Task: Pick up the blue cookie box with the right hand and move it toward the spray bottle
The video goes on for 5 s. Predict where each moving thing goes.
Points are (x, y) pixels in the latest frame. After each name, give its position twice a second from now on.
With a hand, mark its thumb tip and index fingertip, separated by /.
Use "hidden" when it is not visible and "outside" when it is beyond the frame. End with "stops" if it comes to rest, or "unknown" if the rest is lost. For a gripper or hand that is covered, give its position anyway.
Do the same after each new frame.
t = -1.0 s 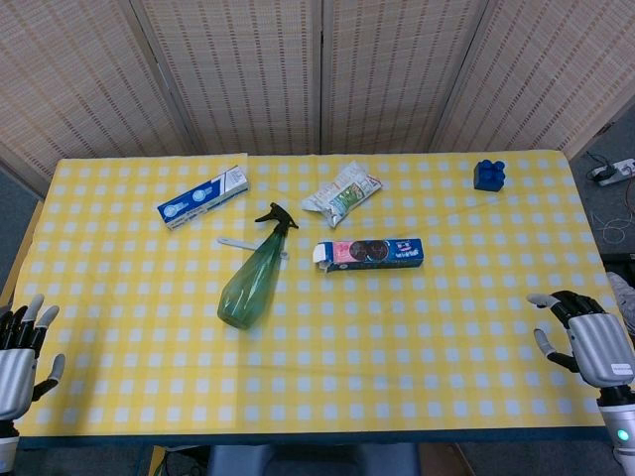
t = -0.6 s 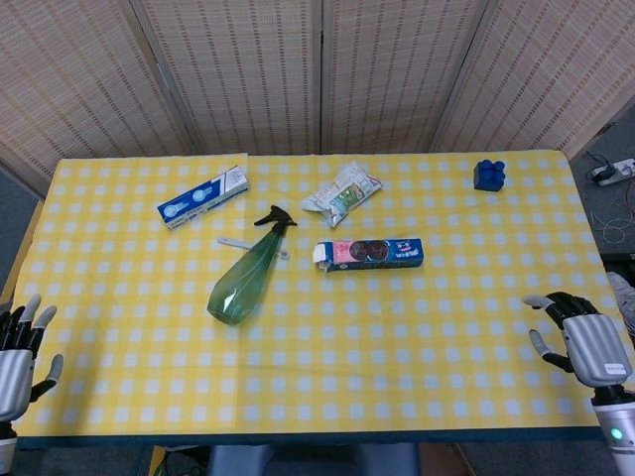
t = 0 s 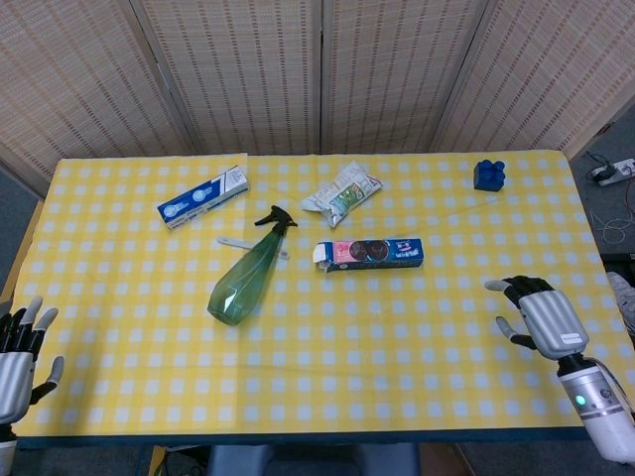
blue cookie box: (369, 255) (369, 255) (369, 255) (369, 255) (367, 256) (354, 248) (364, 253) (371, 239) (378, 220) (375, 227) (357, 257)
left hand: (60, 357)/(56, 309) (53, 359)/(48, 312) (51, 361)/(46, 314) (50, 364)/(45, 316) (50, 364)/(46, 317) (53, 364)/(48, 317) (54, 363)/(49, 316) (55, 362)/(50, 316) (56, 362)/(52, 315) stops
right hand: (498, 317)/(485, 285) (443, 285)/(426, 236) (418, 267)/(402, 219) (413, 266)/(401, 232) (412, 268)/(404, 237) (402, 257)/(393, 227) (412, 254)/(398, 224) (420, 239)/(403, 210) (431, 223)/(415, 190) (429, 229)/(413, 195) (408, 257)/(392, 225)

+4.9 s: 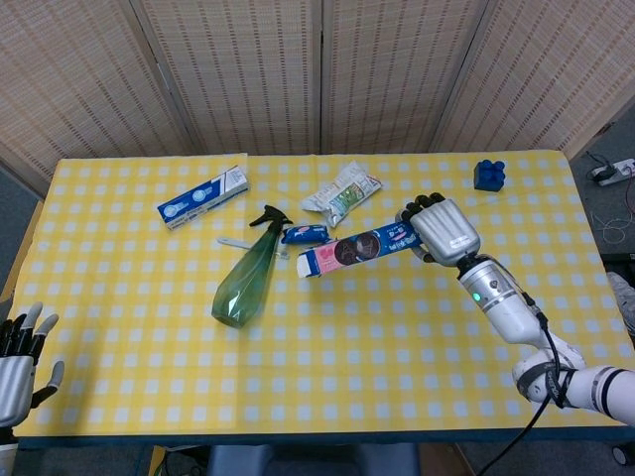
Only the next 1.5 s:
blue cookie box: (360, 249) (348, 279) (345, 284) (344, 286)
right hand: (414, 249)/(398, 216) (392, 280)/(377, 250) (421, 280)/(404, 239) (440, 280)/(423, 230)

